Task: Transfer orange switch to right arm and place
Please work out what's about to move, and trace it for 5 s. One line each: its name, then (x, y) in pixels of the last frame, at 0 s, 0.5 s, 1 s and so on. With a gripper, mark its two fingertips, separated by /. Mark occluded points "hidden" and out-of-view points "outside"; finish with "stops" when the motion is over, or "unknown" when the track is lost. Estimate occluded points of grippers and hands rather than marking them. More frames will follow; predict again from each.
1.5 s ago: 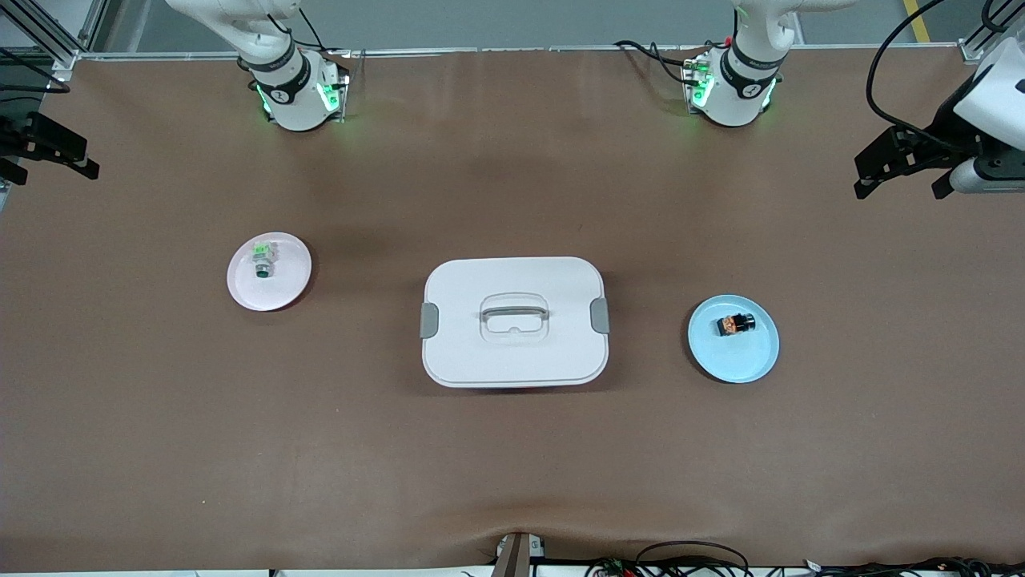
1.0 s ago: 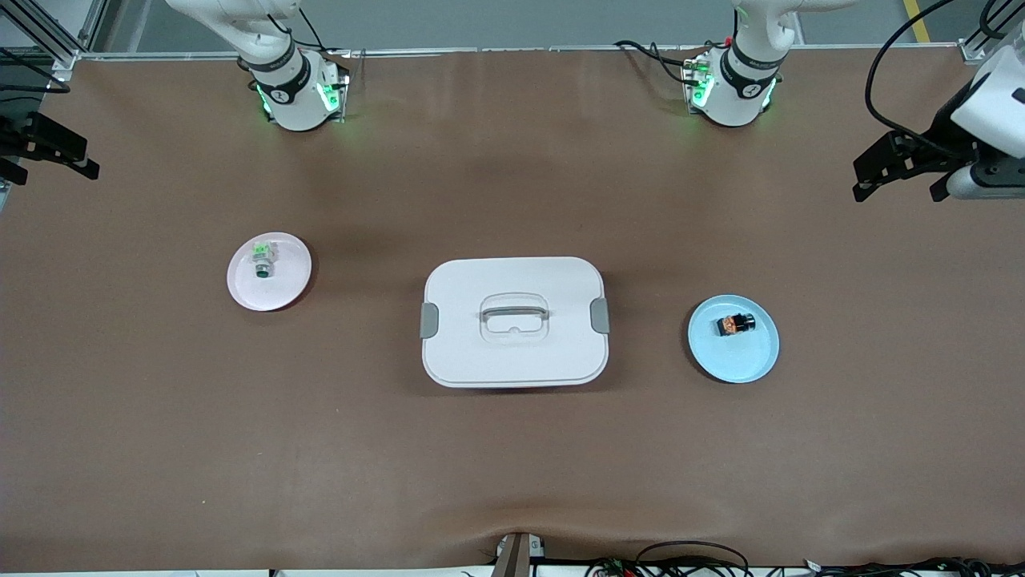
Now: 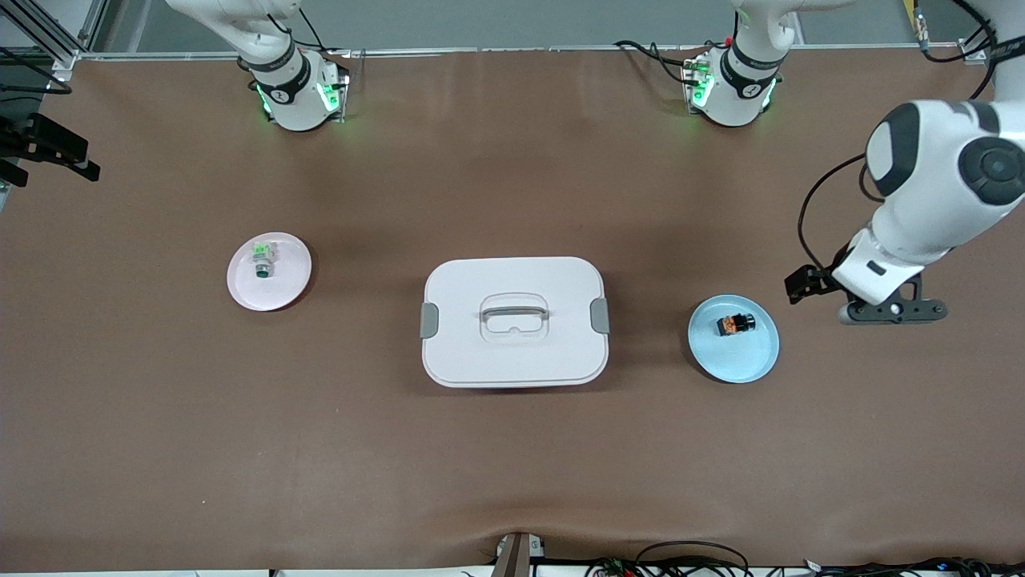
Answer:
orange and black switch: (737, 324) (737, 324) (737, 324) (737, 324) (737, 324) (741, 328) (729, 319) (647, 298) (553, 274) (485, 247) (476, 250)
robot's left gripper: (794, 300)/(847, 299) (754, 323)/(799, 319) (730, 325)/(772, 321) (719, 327)/(759, 323) (721, 327)/(752, 324) (730, 334)/(761, 331) (722, 325)/(757, 320) (638, 306)/(667, 288) (545, 282)/(569, 257) (478, 250)/(499, 222) (464, 265)/(483, 235)
robot's right gripper: (29, 181)/(96, 175) (28, 179)/(95, 174) (30, 176)/(95, 176) (30, 177)/(95, 178) (30, 177)/(94, 180) (27, 178)/(92, 182) (29, 165)/(93, 172) (43, 171)/(104, 175) (151, 210)/(183, 215) (291, 211)/(313, 212) (360, 225)/(383, 220)

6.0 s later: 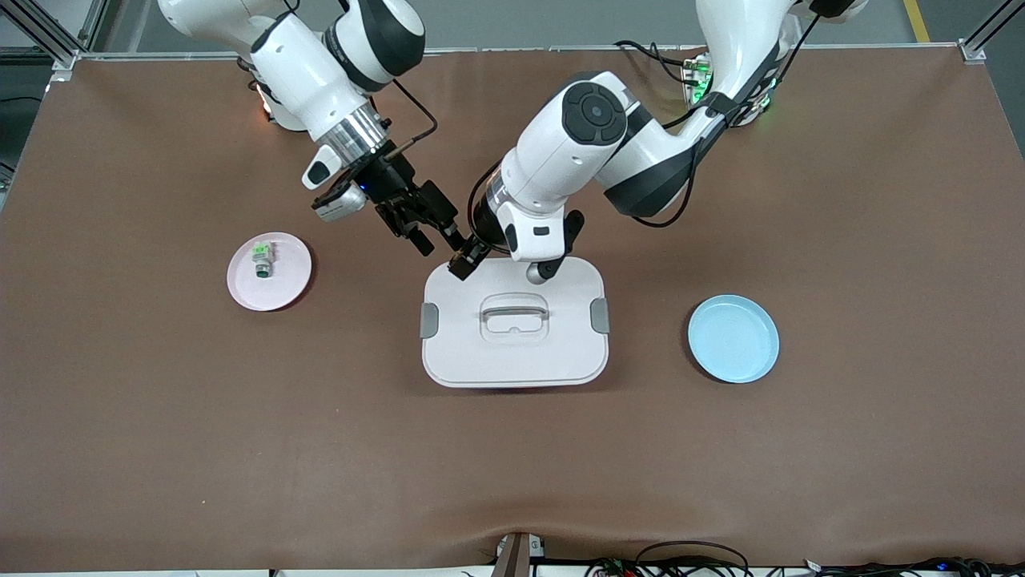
orange and black switch: (464, 261) (466, 265) (459, 263) (458, 264) (457, 265) (451, 265) (401, 258) (341, 252) (278, 239) (257, 230) (268, 241)
robot's left gripper: (456, 271)/(476, 242) (458, 276)/(477, 246) (451, 271)/(472, 242) (452, 273)/(472, 244) (451, 275)/(474, 242) (485, 300)/(512, 259) (611, 340)/(643, 299) (716, 340)/(764, 309) (799, 299)/(858, 276) (834, 255)/(900, 239) (852, 208)/(921, 198)
robot's right gripper: (430, 253)/(460, 248) (439, 261)/(469, 256) (443, 263)/(475, 259) (459, 266)/(473, 264) (460, 267)/(472, 265) (453, 273)/(465, 272) (415, 271)/(428, 269) (345, 259)/(357, 255) (270, 237)/(283, 234) (250, 229)/(265, 227) (245, 239)/(262, 233)

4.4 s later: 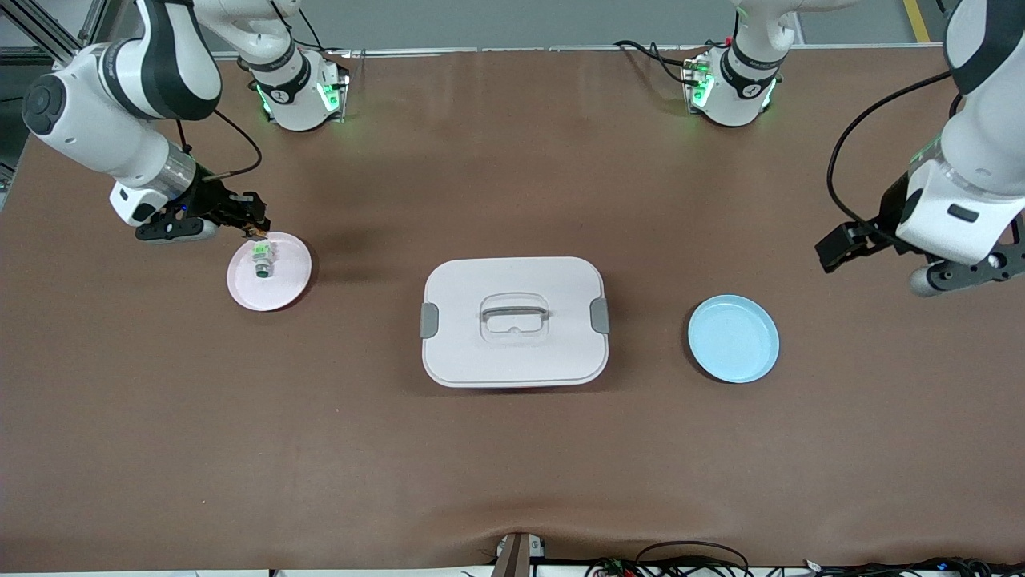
orange and black switch: (255, 228) (266, 239) (277, 250) (283, 263) (275, 276) (268, 283) stops
robot's left gripper: (827, 266)/(893, 249) (855, 216)/(923, 205) (843, 199)/(912, 193) (836, 201)/(904, 196) (836, 198)/(904, 194) (829, 197)/(896, 194) (828, 197)/(895, 194) (826, 197)/(894, 194) (825, 198)/(893, 195) (819, 198)/(887, 196) (816, 196)/(884, 195)
robot's right gripper: (251, 228)/(266, 226) (241, 234)/(258, 229) (265, 254)/(279, 244) (282, 271)/(291, 257) (272, 286)/(278, 272) (269, 290)/(275, 276) (269, 295)/(275, 282) (270, 297)/(276, 284) (265, 305)/(278, 276) (242, 307)/(262, 269) (210, 291)/(248, 262)

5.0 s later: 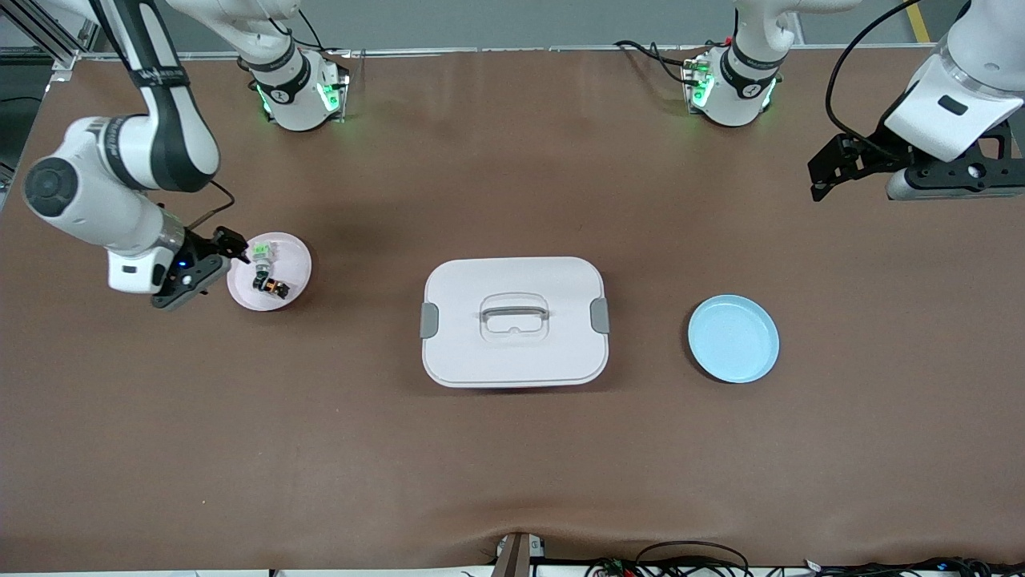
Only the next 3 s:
robot's left gripper: (816, 196)/(885, 195) (828, 197)/(897, 194) (852, 194)/(923, 195) (856, 185)/(928, 189) stops
robot's right gripper: (206, 290)/(245, 262) (161, 272)/(209, 256) (105, 237)/(159, 227) (70, 223)/(127, 217) (68, 210)/(126, 214) (53, 207)/(114, 211) (52, 201)/(114, 205)

